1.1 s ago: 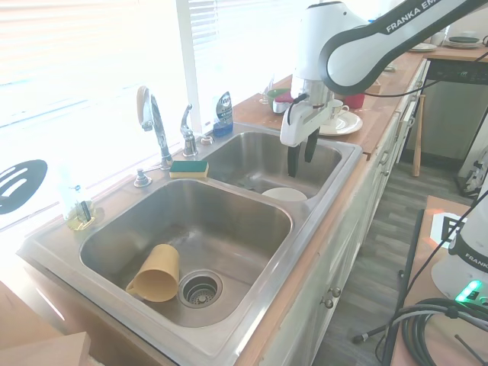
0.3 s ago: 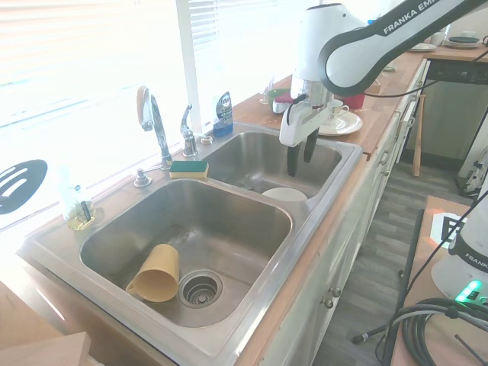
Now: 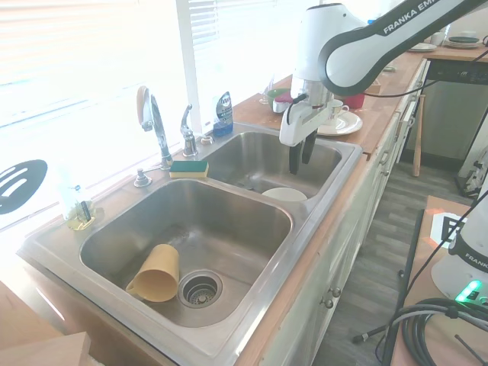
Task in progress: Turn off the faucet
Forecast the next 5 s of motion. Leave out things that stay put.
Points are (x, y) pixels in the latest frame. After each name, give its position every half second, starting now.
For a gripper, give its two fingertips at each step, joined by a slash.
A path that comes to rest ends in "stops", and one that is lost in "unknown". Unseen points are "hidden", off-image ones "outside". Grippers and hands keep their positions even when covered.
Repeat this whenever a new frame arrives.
robot gripper with black fingers: (294, 175)/(305, 163) (282, 160)/(289, 156) (249, 135)/(253, 134) (207, 107)/(210, 106) (195, 109)/(197, 108) (189, 115)/(192, 115) (206, 135)/(209, 134) (205, 130)/(207, 129) (185, 106)/(187, 105) (191, 112)/(193, 111) (197, 117)/(200, 116)

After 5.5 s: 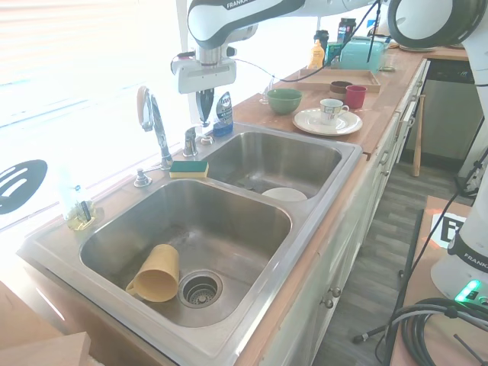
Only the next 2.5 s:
robot gripper with black fingers: (203, 123)/(206, 122) (207, 125)/(209, 124) (219, 129)/(221, 129) (255, 140)/(258, 139) (297, 148)/(300, 147) (316, 149)/(319, 148)

